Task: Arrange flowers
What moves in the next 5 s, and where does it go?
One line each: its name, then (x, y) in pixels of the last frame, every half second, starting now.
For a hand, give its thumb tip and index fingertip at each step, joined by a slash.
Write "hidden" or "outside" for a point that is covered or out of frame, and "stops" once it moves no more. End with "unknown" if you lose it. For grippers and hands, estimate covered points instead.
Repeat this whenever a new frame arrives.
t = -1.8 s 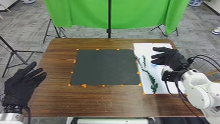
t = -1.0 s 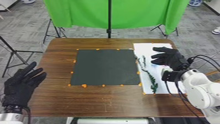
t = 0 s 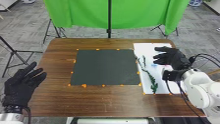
leafy green sprig: (153, 82) (153, 82) (153, 82) (153, 82) (153, 82) (153, 82) (153, 82) (152, 82) (154, 80) (156, 75) (147, 67)
left black-gloved robot hand: (20, 70)/(35, 63) (20, 70)/(35, 63) (20, 70)/(35, 63) (20, 70)/(35, 63) (20, 70)/(35, 63) (20, 70)/(35, 63) (20, 70)/(35, 63) (20, 70)/(35, 63) (20, 70)/(35, 64) (19, 70)/(34, 63) (15, 67)/(31, 60)
right black-gloved robot hand: (165, 47)/(155, 49) (165, 57)/(162, 60) (165, 67)/(169, 70) (160, 75)/(169, 78) (153, 83)/(162, 83) (150, 86)/(157, 85) (150, 87)/(154, 85) (149, 86)/(153, 83) (151, 85)/(154, 81) (153, 76)/(157, 73) (144, 64)/(148, 62)

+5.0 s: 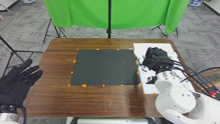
leafy green sprig: (147, 67) (121, 59) (98, 58) (93, 64) (89, 72) (88, 73) (87, 73) (86, 74) stops
left black-gloved robot hand: (15, 67)/(31, 60) (14, 65)/(30, 57) (19, 56)/(36, 49) (23, 47)/(40, 37) (25, 40)/(42, 29) (25, 38)/(43, 27) (24, 37)/(42, 26) (23, 37)/(41, 25) (22, 38)/(40, 27) (17, 46)/(35, 36) (12, 54)/(29, 45)
right black-gloved robot hand: (144, 64)/(148, 62) (117, 54)/(120, 53) (93, 52)/(97, 52) (90, 61)/(93, 60) (88, 70)/(91, 68) (87, 71)/(90, 69) (87, 71)/(90, 69) (86, 72)/(91, 70) (87, 70)/(94, 68) (98, 64)/(105, 60) (109, 57)/(117, 53)

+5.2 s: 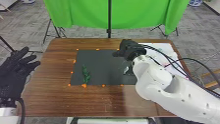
branching sprig with olive buds: hidden hidden hidden (180, 81) (179, 81) (181, 78) (153, 66) (133, 63) (120, 68) (109, 72) (106, 73)
left black-gloved robot hand: (10, 58)/(27, 48) (13, 59)/(30, 50) (16, 60)/(32, 52) (18, 62)/(34, 54) (17, 62)/(34, 53) (17, 62)/(33, 54) (14, 60)/(31, 52) (15, 57)/(33, 48) (19, 54)/(37, 45) (22, 51)/(40, 42) (24, 51)/(42, 42)
right black-gloved robot hand: (113, 54)/(121, 50) (136, 63)/(145, 61) (159, 72)/(168, 72) (177, 80)/(186, 81) (180, 84)/(184, 83) (183, 79)/(186, 80) (155, 64)/(159, 66) (136, 62)/(140, 63) (121, 67)/(125, 68) (109, 71)/(112, 72) (106, 73)/(110, 74)

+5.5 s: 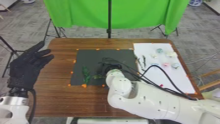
dark forked twig: (141, 63) (141, 63) (141, 63) (141, 63) (141, 63) (141, 63) (141, 63) (141, 63) (142, 63) (143, 58) (144, 48)
left black-gloved robot hand: (26, 51)/(44, 42) (21, 55)/(38, 47) (20, 55)/(37, 47) (21, 55)/(38, 47) (21, 55)/(38, 46) (20, 56)/(37, 48) (21, 56)/(38, 47) stops
right black-gloved robot hand: (104, 75)/(108, 75) (106, 71)/(114, 74) (108, 74)/(115, 76) (101, 81)/(108, 80) (98, 82)/(106, 80) (103, 77)/(111, 76) (116, 73)/(123, 72) (129, 68)/(135, 68) (138, 65)/(143, 64) (142, 60)/(145, 59) (142, 50)/(146, 49)

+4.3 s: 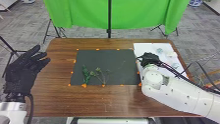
dark forked twig: (143, 63) (144, 52) (134, 54) (124, 66) (121, 71) (121, 72) (121, 73) stops
right black-gloved robot hand: (141, 64)/(144, 63) (142, 54)/(146, 53) (133, 56)/(137, 54) (123, 67)/(126, 65) (120, 72)/(124, 70) (118, 72)/(123, 70) (117, 72)/(123, 71) (128, 56)/(136, 54) (141, 63)/(148, 61) (151, 68)/(157, 66) (151, 66)/(154, 64)

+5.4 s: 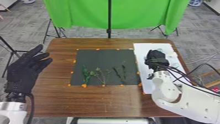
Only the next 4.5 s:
left black-gloved robot hand: (24, 54)/(42, 46) (34, 43)/(53, 35) (44, 31)/(64, 24) (56, 23)/(77, 17) (70, 27)/(91, 23) (59, 20)/(81, 16) (57, 22)/(77, 19) (40, 22)/(61, 20) (22, 34)/(42, 28) (12, 49)/(30, 41)
right black-gloved robot hand: (145, 62)/(149, 61) (123, 65)/(127, 63) (101, 68)/(104, 65) (84, 69)/(87, 66) (85, 69)/(87, 65) (84, 72)/(86, 68) (82, 73)/(84, 70) (79, 76)/(82, 70) (74, 75)/(77, 67) (91, 66)/(93, 55)

